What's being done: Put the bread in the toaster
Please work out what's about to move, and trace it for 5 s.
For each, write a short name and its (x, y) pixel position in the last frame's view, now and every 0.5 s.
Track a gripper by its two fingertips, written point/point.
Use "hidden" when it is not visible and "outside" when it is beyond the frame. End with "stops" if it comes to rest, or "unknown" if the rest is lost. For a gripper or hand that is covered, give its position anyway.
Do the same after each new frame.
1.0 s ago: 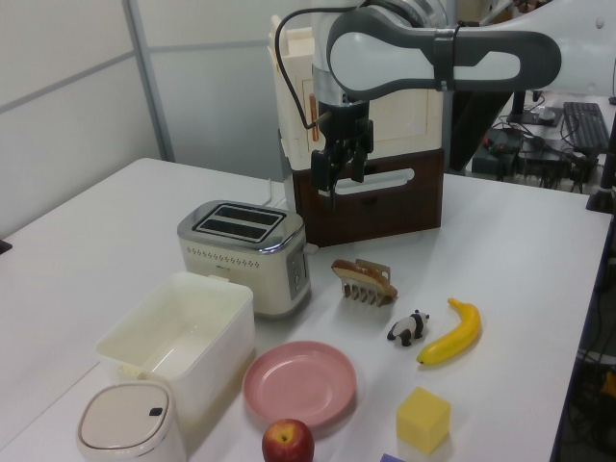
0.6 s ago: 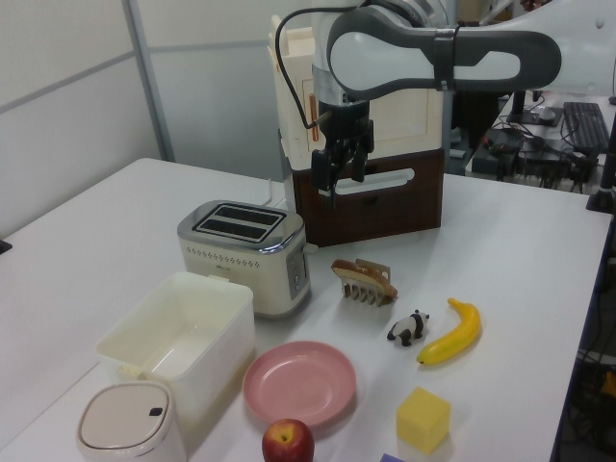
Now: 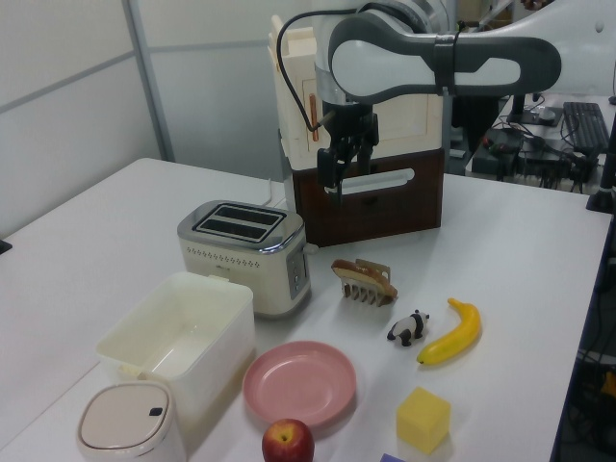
slice of bread: (364, 281) (364, 281) (364, 281) (364, 281) (364, 279) (361, 266) (354, 230) (334, 204) (303, 186) (274, 174) (252, 187)
gripper: (363, 175)/(336, 201) (366, 192)/(339, 217) (367, 237)/(345, 264) (367, 251)/(347, 279) (360, 265)/(357, 269) (359, 258)/(357, 261) (355, 211)/(352, 214) (338, 181)/(335, 184) (307, 169)/(303, 172) (283, 154)/(280, 157) (260, 173)/(256, 176)

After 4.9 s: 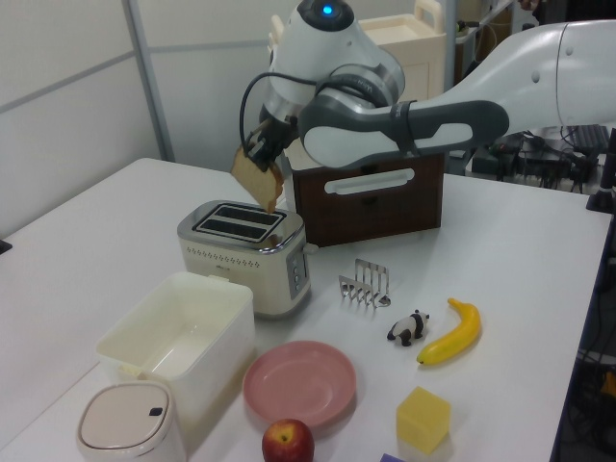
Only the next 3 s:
slice of bread: (257, 178) (239, 210) (241, 209) (244, 210) (241, 216) (233, 225) (231, 227)
gripper: (265, 166)/(261, 169) (246, 201)/(242, 204) (251, 194)/(247, 197) (256, 196)/(253, 199) (264, 199)/(251, 212) (274, 188)/(247, 216) (324, 157)/(291, 180)

